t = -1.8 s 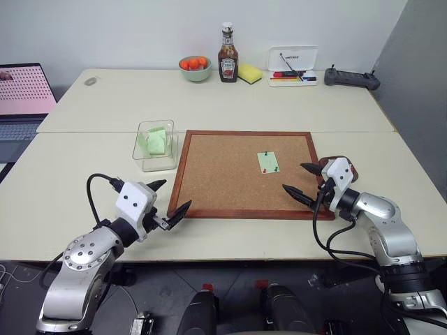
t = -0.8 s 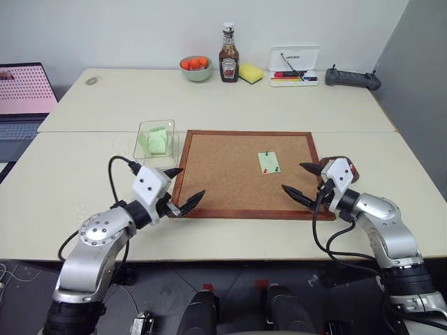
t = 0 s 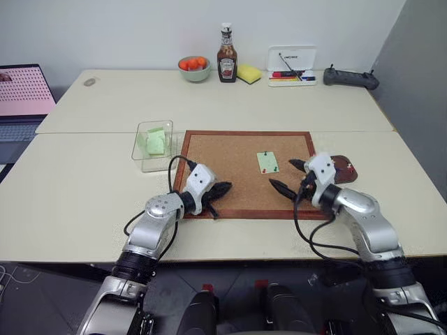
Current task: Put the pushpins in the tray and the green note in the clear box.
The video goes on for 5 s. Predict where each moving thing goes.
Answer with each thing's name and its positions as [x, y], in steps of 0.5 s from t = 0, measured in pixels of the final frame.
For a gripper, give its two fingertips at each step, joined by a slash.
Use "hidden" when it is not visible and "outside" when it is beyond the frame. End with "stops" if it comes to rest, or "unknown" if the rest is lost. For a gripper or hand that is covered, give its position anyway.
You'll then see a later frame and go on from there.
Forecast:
green pushpin: [266, 154] [266, 154] hidden hidden hidden hidden hidden [339, 169] hidden hidden [339, 169]
right gripper: [288, 161]/[269, 179] [278, 152]/[260, 162] [271, 151]/[261, 156] [267, 150]/[263, 153] [266, 141]/[264, 143] [287, 135]/[285, 137] [324, 155]/[322, 157] [343, 165]/[336, 172] [326, 157]/[312, 169] [296, 157]/[281, 168] [278, 162]/[268, 169]

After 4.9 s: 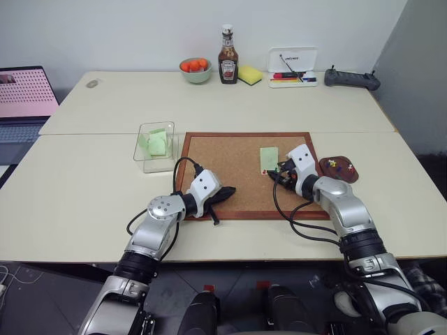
green pushpin: [276, 169] hidden hidden hidden hidden hidden [338, 172] [338, 172] [338, 172] hidden hidden
left gripper: [235, 187]/[236, 189] [235, 188]/[236, 190] [235, 188]/[237, 190] [235, 188]/[237, 191] [235, 188]/[237, 191] [235, 188]/[237, 191] [235, 188]/[237, 191] [235, 188]/[237, 191] [235, 188]/[236, 191] [234, 184]/[236, 187] [234, 177]/[236, 181]
right gripper: [277, 163]/[267, 171] [281, 157]/[274, 162] [285, 150]/[280, 154] [299, 149]/[297, 151] [332, 165]/[330, 168] [340, 166]/[332, 172] [308, 162]/[294, 174] [275, 164]/[263, 176] [267, 169]/[261, 174] [264, 168]/[262, 170] [261, 163]/[259, 166]

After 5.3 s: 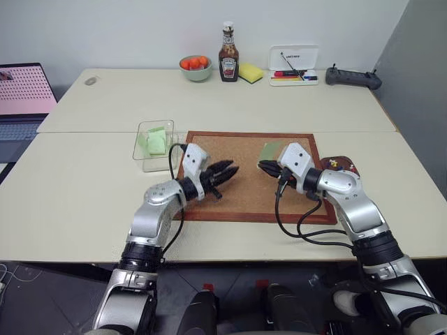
green paper note: [268, 154] [269, 154] [271, 156] [272, 161] [272, 160] [256, 159] [247, 159] [237, 163] stops
left gripper: [233, 161]/[239, 167] [244, 142]/[261, 157] [258, 141]/[272, 160] [270, 149]/[276, 160] [266, 158]/[267, 160] [251, 156]/[254, 158] [245, 147]/[247, 149] [238, 144]/[239, 146] [227, 145]/[228, 147] [215, 156]/[216, 158] [204, 167]/[204, 169]
right gripper: [259, 161]/[257, 164] [258, 162]/[256, 165] [260, 163]/[258, 166] [260, 166]/[258, 169] [260, 167]/[258, 170] [256, 161]/[255, 164] [298, 149]/[296, 151] [332, 165]/[330, 167] [335, 163]/[330, 168] [301, 161]/[297, 170] [267, 159]/[263, 173]

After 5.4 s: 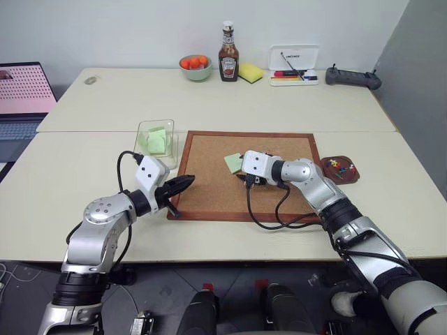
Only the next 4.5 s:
green paper note: [235, 163] [237, 162] [243, 157] [241, 157] [238, 159] [238, 160] [237, 160] [217, 144] [182, 131] [154, 139]
left gripper: [194, 175]/[195, 177] [196, 175]/[197, 177] [204, 165]/[208, 168] [224, 158]/[236, 160] [235, 157]/[246, 156] [238, 156]/[242, 157] [238, 156]/[240, 157] [217, 139]/[220, 140] [182, 124]/[186, 126] [154, 129]/[161, 133]
right gripper: [240, 157]/[236, 174] [239, 165]/[236, 172] [242, 167]/[241, 169] [242, 168]/[241, 170] [240, 170]/[239, 172] [238, 171]/[237, 173] [234, 170]/[233, 175] [235, 150]/[231, 174] [238, 137]/[230, 163] [237, 133]/[226, 157]

